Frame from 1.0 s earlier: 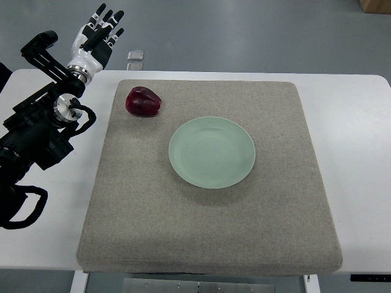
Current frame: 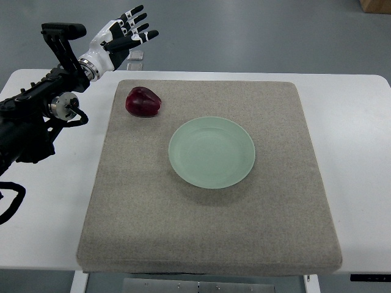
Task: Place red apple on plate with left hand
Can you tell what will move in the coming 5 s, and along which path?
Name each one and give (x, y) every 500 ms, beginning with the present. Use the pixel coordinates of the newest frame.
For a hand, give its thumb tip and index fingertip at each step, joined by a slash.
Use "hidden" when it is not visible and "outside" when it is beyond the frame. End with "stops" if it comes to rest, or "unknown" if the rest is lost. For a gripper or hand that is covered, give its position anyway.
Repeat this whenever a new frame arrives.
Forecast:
dark red apple: (144, 102) (144, 102) (144, 102) (144, 102) (149, 100) (157, 97) (166, 95) (190, 107) (209, 124) (212, 134) (212, 143)
black and white robot hand: (157, 33)/(142, 7) (163, 77)/(169, 36) (154, 112)/(174, 68) (147, 117)/(169, 78) (149, 117)/(170, 83) (158, 114)/(176, 86) (167, 111)/(182, 89) (190, 124)/(208, 103) (207, 142)/(227, 121) (206, 150)/(232, 124) (202, 155)/(232, 122)

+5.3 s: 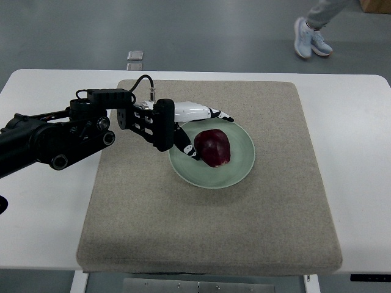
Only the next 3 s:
black and white robot hand: (199, 159)/(233, 120) (176, 135)/(201, 95) (170, 76)/(168, 29) (147, 32)/(122, 7) (135, 21)/(116, 5) (123, 9)/(110, 3) (120, 7)/(108, 2)

